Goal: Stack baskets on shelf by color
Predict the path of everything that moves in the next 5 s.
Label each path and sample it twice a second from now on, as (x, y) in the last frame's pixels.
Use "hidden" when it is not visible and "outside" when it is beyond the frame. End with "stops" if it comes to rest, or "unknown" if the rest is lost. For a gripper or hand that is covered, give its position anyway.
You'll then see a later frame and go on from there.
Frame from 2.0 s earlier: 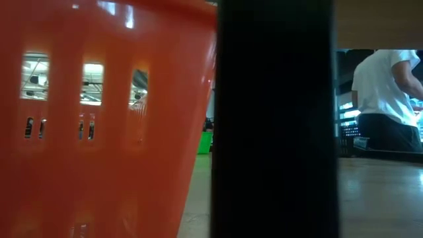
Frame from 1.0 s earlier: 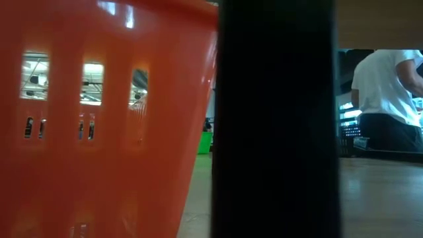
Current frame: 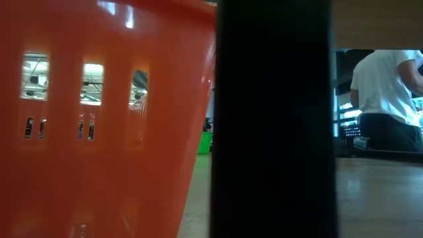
green plastic basket: (201, 143) (201, 143) (201, 143) (201, 143) (201, 143) (201, 143) (201, 143) (204, 135) (208, 111) hidden hidden

